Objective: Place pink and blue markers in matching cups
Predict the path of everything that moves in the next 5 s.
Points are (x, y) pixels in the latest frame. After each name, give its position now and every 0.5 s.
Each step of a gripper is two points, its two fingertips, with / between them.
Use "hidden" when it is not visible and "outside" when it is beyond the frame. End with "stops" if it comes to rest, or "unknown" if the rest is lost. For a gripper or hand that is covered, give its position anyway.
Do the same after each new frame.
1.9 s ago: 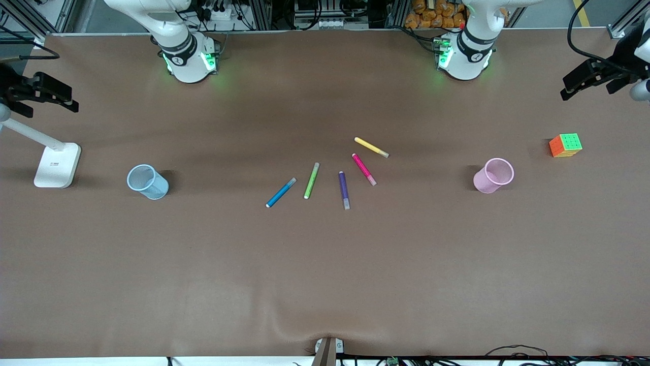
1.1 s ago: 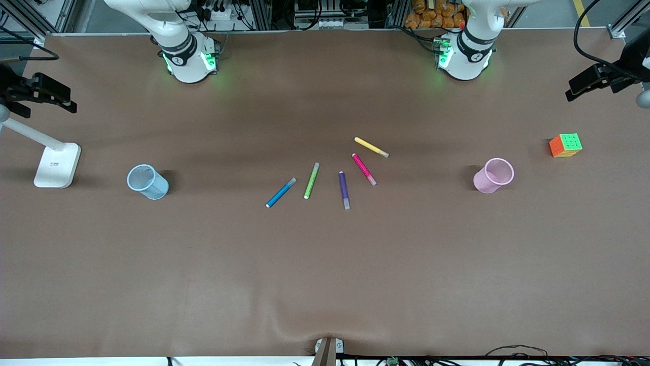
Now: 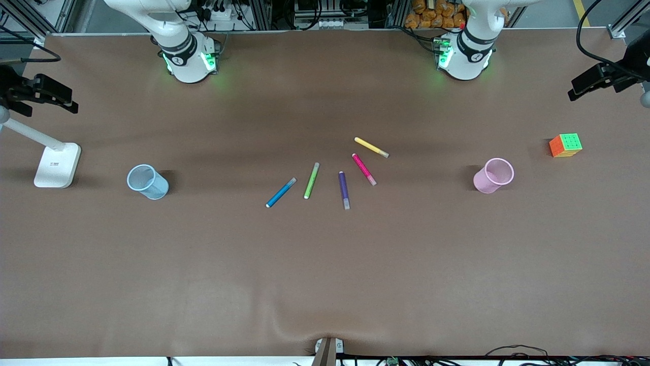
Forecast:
robot's left gripper: (573, 99)/(615, 90) (572, 99)/(614, 90) (565, 101)/(606, 92) (529, 112)/(569, 103) (501, 115)/(540, 105) (486, 117)/(525, 108) (474, 121)/(511, 112) (450, 130)/(484, 119) (427, 136)/(457, 122) (408, 144)/(437, 129) (396, 149)/(423, 134)
robot's right gripper: (33, 113)/(76, 109) (38, 116)/(79, 112) (38, 116)/(80, 113) (40, 118)/(81, 115) (39, 119)/(80, 117) (49, 127)/(88, 124) (64, 135)/(101, 133) (72, 140)/(108, 138) (75, 132)/(110, 134) (94, 130)/(129, 138) (109, 141)/(141, 150)

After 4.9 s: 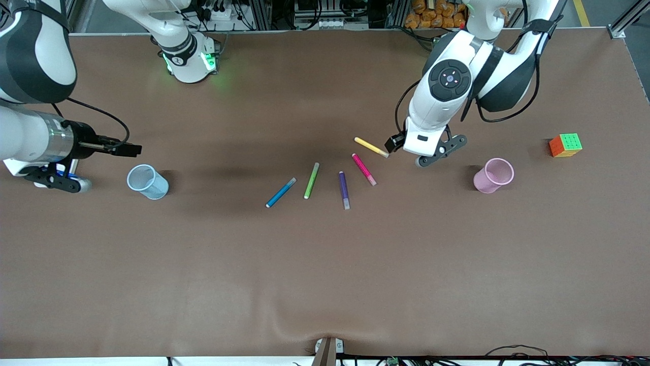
robot's left gripper: (396, 148)/(423, 133) (392, 153)/(417, 136) (389, 159)/(412, 141) (388, 163)/(411, 144) (384, 168)/(406, 149) (389, 173)/(409, 152) (393, 176)/(412, 154) (390, 171)/(408, 148) (383, 172)/(398, 150) (367, 164)/(380, 148) (363, 164)/(371, 156)
robot's right gripper: (107, 140)/(139, 149) (117, 140)/(149, 149) (146, 136)/(176, 150) (202, 137)/(229, 154) (229, 140)/(253, 159) (252, 157)/(272, 175) (271, 160)/(289, 178) (276, 169)/(291, 186) (284, 176)/(293, 187) (288, 177)/(295, 185) (291, 181)/(293, 184)

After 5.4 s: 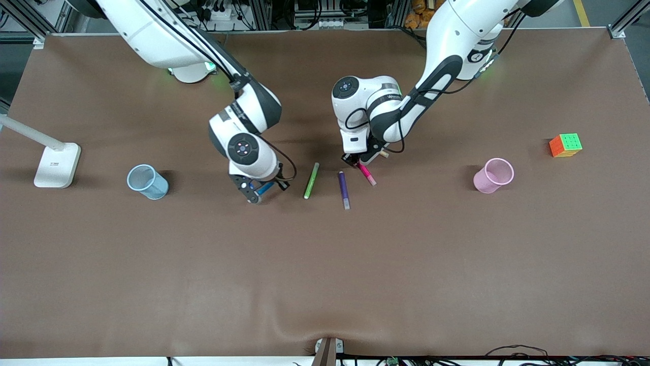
blue marker: (265, 188) (238, 189) (212, 186) (187, 183) (167, 178) (153, 170) (145, 166) (145, 168) (145, 171) (147, 174) (148, 177)
pink marker: (364, 170) (364, 170) (368, 176) (373, 183) (387, 184) (415, 178) (441, 172) (463, 165) (485, 159) (494, 156) (495, 157)
robot's left gripper: (359, 164)/(367, 156) (358, 164)/(365, 157) (360, 163)/(363, 160) (363, 177)/(366, 174) (373, 181)/(375, 177) (405, 179)/(408, 174) (439, 164)/(442, 159) (477, 157)/(480, 153) (488, 154)/(491, 150) (499, 150)/(502, 146) (494, 149)/(497, 146)
robot's right gripper: (278, 176)/(281, 179) (252, 172)/(255, 176) (218, 166)/(222, 169) (193, 159)/(197, 162) (178, 152)/(181, 155) (156, 143)/(160, 146) (151, 143)/(154, 146) (149, 145)/(152, 148) (149, 149)/(152, 152) (145, 150)/(153, 158) (129, 154)/(145, 167)

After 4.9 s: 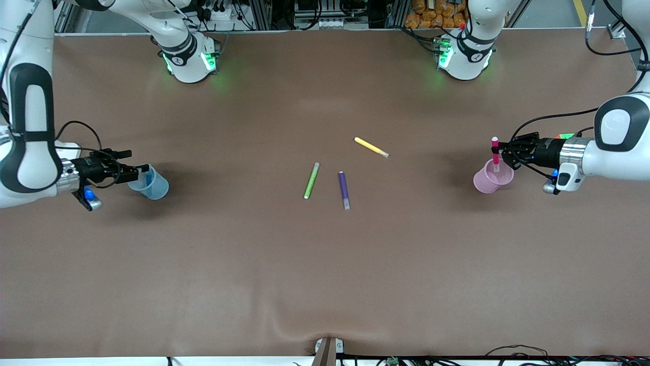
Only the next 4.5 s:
pink marker: (496, 155) (493, 169) stops
robot's left gripper: (494, 149)/(497, 146) (496, 154)/(501, 147) (516, 167)/(529, 146) (543, 148)/(565, 127) (566, 125)/(598, 107) (562, 128)/(604, 115) (558, 133)/(602, 124) (566, 119)/(606, 108) (554, 104)/(595, 93) (562, 103)/(606, 97)
robot's right gripper: (131, 153)/(147, 166) (117, 159)/(137, 167) (87, 153)/(113, 155) (43, 129)/(80, 129) (35, 111)/(75, 110) (36, 107)/(75, 106) (31, 110)/(71, 106) (28, 110)/(69, 106) stops

